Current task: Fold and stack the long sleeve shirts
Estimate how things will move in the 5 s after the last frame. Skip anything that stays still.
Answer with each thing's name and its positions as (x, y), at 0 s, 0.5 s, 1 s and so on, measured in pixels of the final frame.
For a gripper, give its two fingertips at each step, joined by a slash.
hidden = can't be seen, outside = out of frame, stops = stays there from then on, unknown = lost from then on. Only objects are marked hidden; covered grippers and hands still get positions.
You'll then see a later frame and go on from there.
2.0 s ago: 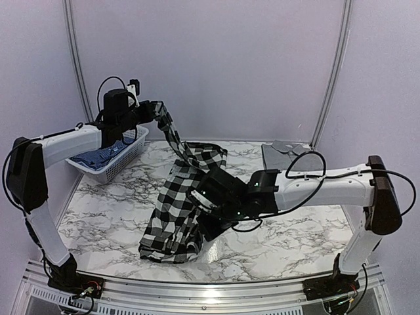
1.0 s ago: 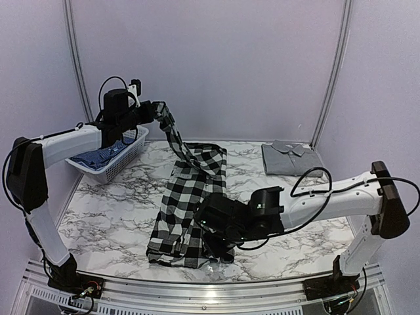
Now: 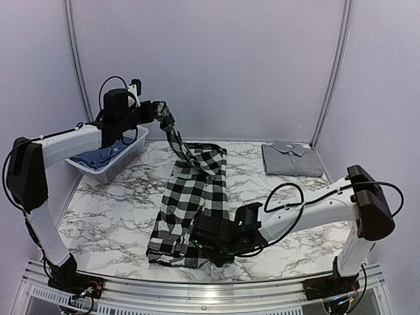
black and white plaid shirt: (192, 201) (192, 201) (188, 203) (186, 204) (184, 204) (183, 204) (184, 207) (186, 214) stops
robot's left gripper: (155, 106)/(155, 106) (154, 106)/(154, 106) (155, 105)/(155, 105) (155, 103)/(155, 103) (152, 91)/(152, 91) (151, 94)/(151, 94) (157, 102)/(157, 102) (183, 147)/(183, 147) (183, 197)/(190, 201) (177, 207)/(186, 208) (181, 223)/(190, 225)
robot's right gripper: (212, 253)/(221, 246) (214, 244)/(214, 244) (198, 249)/(198, 249) (195, 245)/(195, 245) (184, 254)/(184, 254) (179, 259)/(187, 252) (200, 188)/(215, 185) (221, 176)/(235, 177) (219, 178)/(233, 178) (214, 190)/(228, 187) (221, 194)/(236, 192)

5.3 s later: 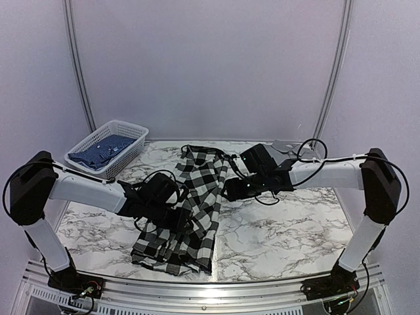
robot's left gripper: (183, 226)/(193, 227) (189, 220)/(189, 220) (173, 152)/(173, 152) (177, 137)/(177, 137) (189, 203)/(192, 209) (183, 211)/(191, 219) (190, 219)/(200, 220) (194, 236)/(204, 235) (198, 241)/(206, 240) (205, 242)/(206, 241) (199, 230)/(199, 230)
robot's right gripper: (222, 193)/(236, 191) (223, 194)/(237, 192) (224, 193)/(238, 191) (225, 187)/(239, 186) (225, 187)/(239, 185) (220, 193)/(234, 191) (220, 224)/(233, 218) (218, 239)/(231, 234) (217, 237)/(231, 232) (219, 235)/(233, 230) (220, 224)/(234, 219)

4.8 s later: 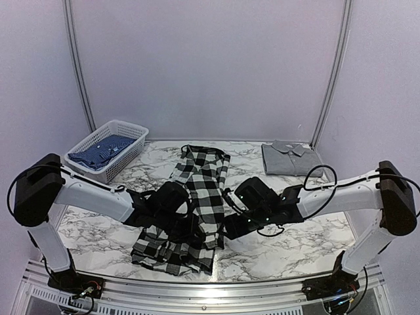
black and white plaid shirt: (187, 217) (186, 217) (185, 218) (185, 218) (185, 218) (185, 218) (185, 217) (185, 216) (187, 213) (190, 208) (188, 204)
robot's left gripper: (204, 239)/(204, 239) (184, 238)/(184, 238) (177, 247)/(181, 246) (168, 230)/(174, 228) (160, 169)/(169, 167) (169, 164)/(178, 163) (175, 160)/(184, 158) (180, 157)/(186, 156) (180, 155)/(180, 155) (177, 152)/(177, 152) (171, 145)/(179, 141)
robot's right gripper: (220, 231)/(234, 226) (221, 222)/(235, 217) (216, 212)/(230, 207) (223, 192)/(234, 191) (225, 173)/(234, 175) (224, 167)/(233, 170) (222, 160)/(229, 163) (222, 159)/(225, 161) (227, 158)/(227, 158) (224, 153)/(228, 156) (218, 149)/(224, 151)

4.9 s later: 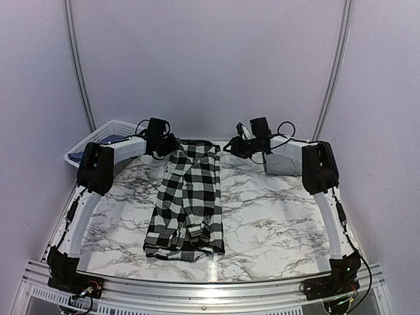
black and white plaid shirt: (188, 204) (188, 204) (189, 204) (190, 203) (190, 203) (195, 198) (202, 193) (203, 193) (205, 196) stops
robot's left gripper: (174, 147)/(177, 146) (167, 144)/(177, 139) (165, 147)/(172, 144) (169, 185)/(171, 184) (176, 200)/(177, 200) (186, 192)/(187, 191) (181, 183)/(188, 180) (166, 213)/(171, 211) (170, 228)/(175, 227) (160, 223)/(170, 220) (167, 227)/(178, 224)
robot's right gripper: (223, 150)/(230, 153) (194, 168)/(198, 170) (194, 179)/(197, 181) (200, 181)/(205, 183) (194, 201)/(199, 201) (205, 212)/(210, 212) (212, 203)/(218, 203) (212, 224)/(219, 223) (221, 227)/(228, 226) (240, 226)/(248, 227) (235, 228)/(244, 230)

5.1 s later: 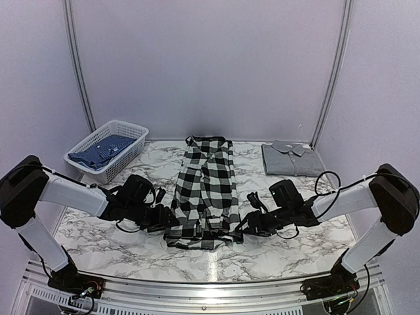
black and white plaid shirt: (205, 196) (205, 196) (205, 196) (207, 197) (208, 198) (208, 198) (208, 199) (208, 195) (209, 185) (209, 175) (211, 171)
robot's left gripper: (169, 227)/(179, 224) (169, 229)/(179, 225) (167, 232)/(177, 229) (175, 236)/(182, 234) (177, 237)/(182, 235) (178, 237)/(181, 236) (180, 239)/(180, 239) (184, 214)/(184, 214) (187, 183)/(187, 183) (189, 176)/(189, 176) (190, 173)/(193, 170)
robot's right gripper: (236, 229)/(245, 231) (231, 226)/(239, 229) (227, 224)/(234, 228) (232, 226)/(239, 230) (229, 223)/(234, 228) (228, 223)/(231, 226) (231, 231)/(231, 231) (228, 210)/(228, 210) (225, 184)/(225, 184) (228, 183)/(228, 183) (229, 172)/(232, 177)

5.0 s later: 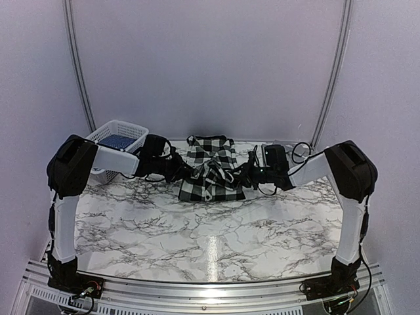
robot's left gripper: (191, 172)/(193, 170) (182, 168)/(192, 156) (179, 163)/(188, 154) (185, 170)/(189, 166) (188, 175)/(192, 171) (188, 175)/(192, 172) (191, 180)/(195, 176) (199, 188)/(203, 185) (205, 190)/(209, 188) (204, 191)/(208, 189) (184, 171)/(188, 169)
robot's right gripper: (230, 173)/(232, 177) (230, 163)/(237, 172) (233, 158)/(242, 165) (214, 183)/(216, 183) (209, 180)/(210, 180) (211, 167)/(213, 167) (206, 157)/(213, 158) (224, 164)/(229, 164) (229, 162)/(235, 163) (227, 154)/(236, 154) (207, 162)/(216, 163)

